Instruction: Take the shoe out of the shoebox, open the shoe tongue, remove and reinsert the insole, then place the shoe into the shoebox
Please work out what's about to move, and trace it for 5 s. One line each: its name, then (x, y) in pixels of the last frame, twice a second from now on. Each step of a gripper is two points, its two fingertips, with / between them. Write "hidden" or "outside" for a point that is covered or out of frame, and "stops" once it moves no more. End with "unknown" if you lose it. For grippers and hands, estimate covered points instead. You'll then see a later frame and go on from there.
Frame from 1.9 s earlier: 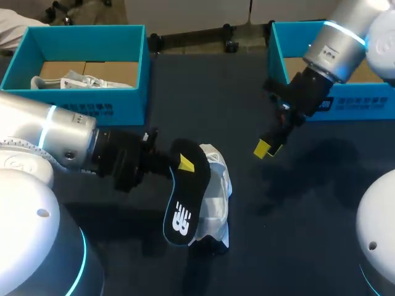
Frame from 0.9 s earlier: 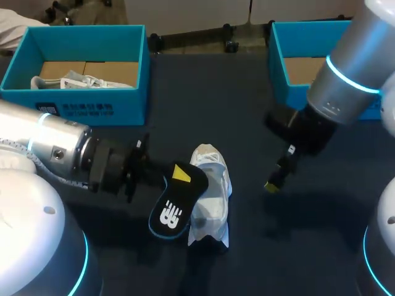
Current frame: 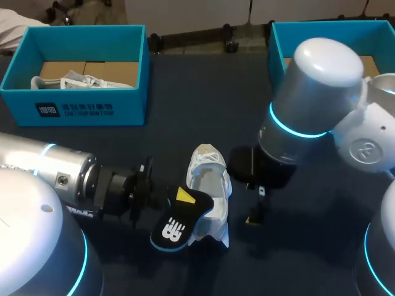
black insole: (181, 218) (179, 222) (181, 226) (189, 225) (196, 220) (200, 218) (202, 216) (204, 215) (206, 213) (208, 212) (210, 211)
robot's left gripper: (194, 203)/(194, 206) (192, 210)/(191, 213) (193, 215)/(193, 217) (202, 215)/(201, 217) (208, 210)/(208, 212) (210, 212)/(209, 215) (211, 211)/(210, 214) (212, 210)/(212, 212) (214, 207)/(213, 210) (214, 206)/(213, 209) (213, 203)/(213, 206)
robot's right gripper: (251, 223)/(251, 191) (243, 225)/(242, 193) (240, 225)/(240, 193) stops

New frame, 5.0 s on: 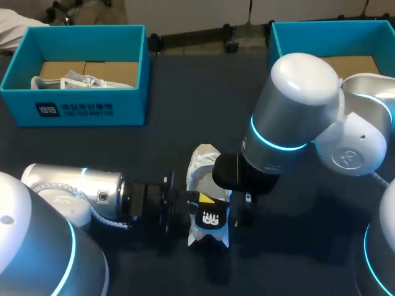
black insole: (210, 211) (211, 211) (212, 212) (212, 210) (210, 207) (209, 203) (207, 201) (207, 199) (207, 198) (207, 194) (207, 191)
robot's left gripper: (213, 203)/(213, 206) (212, 201)/(212, 203) (214, 200)/(213, 206) (216, 198)/(214, 208) (218, 204)/(218, 207) (214, 203)/(213, 205) (214, 200)/(214, 202) (216, 196)/(214, 207) (215, 204)/(215, 206) (211, 200)/(210, 202) (215, 195)/(214, 201)

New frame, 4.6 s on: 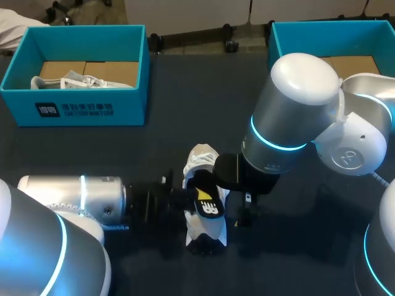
robot's left gripper: (210, 198)/(210, 200) (215, 194)/(214, 201) (215, 202)/(215, 205) (212, 200)/(211, 202) (216, 197)/(215, 202) (215, 201)/(214, 206) (210, 202)/(210, 204) (215, 196)/(213, 207) (210, 203)/(210, 206) (212, 202)/(212, 204) (214, 190)/(207, 212)

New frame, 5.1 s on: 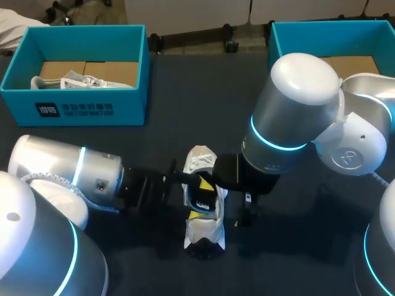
robot's left gripper: (212, 190)/(205, 211) (204, 191)/(196, 208) (191, 192)/(182, 207) (173, 193)/(165, 201) (165, 188)/(164, 188) (169, 190)/(168, 191) (178, 200)/(178, 200) (191, 202)/(190, 201) (191, 208)/(191, 208) (195, 218)/(194, 218) (200, 225)/(199, 224)
robot's right gripper: (240, 225)/(239, 193) (240, 225)/(239, 193) (240, 225)/(239, 193) (256, 214)/(253, 183) (286, 200)/(278, 170) (302, 203)/(293, 172) (325, 187)/(312, 158) (328, 189)/(315, 159) stops

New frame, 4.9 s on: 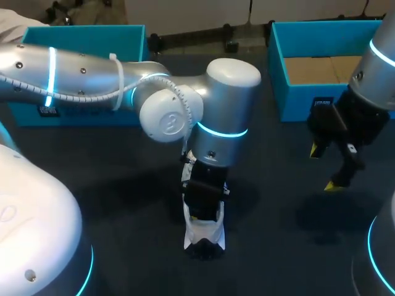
robot's left gripper: (198, 225)/(197, 224) (199, 221)/(199, 221) (198, 232)/(197, 232) (200, 223)/(200, 223) (196, 227)/(195, 227) (205, 221)/(204, 221) (206, 209)/(206, 209) (204, 209)/(195, 209) (220, 205)/(186, 205) (219, 197)/(184, 198) (220, 192)/(185, 193)

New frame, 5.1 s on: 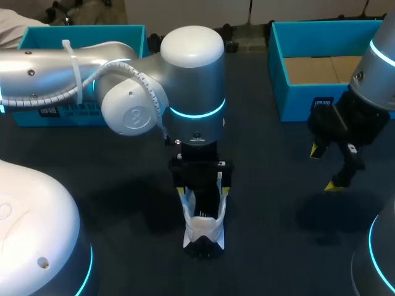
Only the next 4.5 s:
robot's left gripper: (221, 191)/(186, 192) (223, 180)/(188, 182) (224, 154)/(189, 157) (207, 147)/(191, 149) (206, 175)/(199, 176) (208, 181)/(202, 181) (206, 192)/(199, 193) (207, 176)/(190, 178) (210, 166)/(175, 179) (214, 172)/(182, 193)

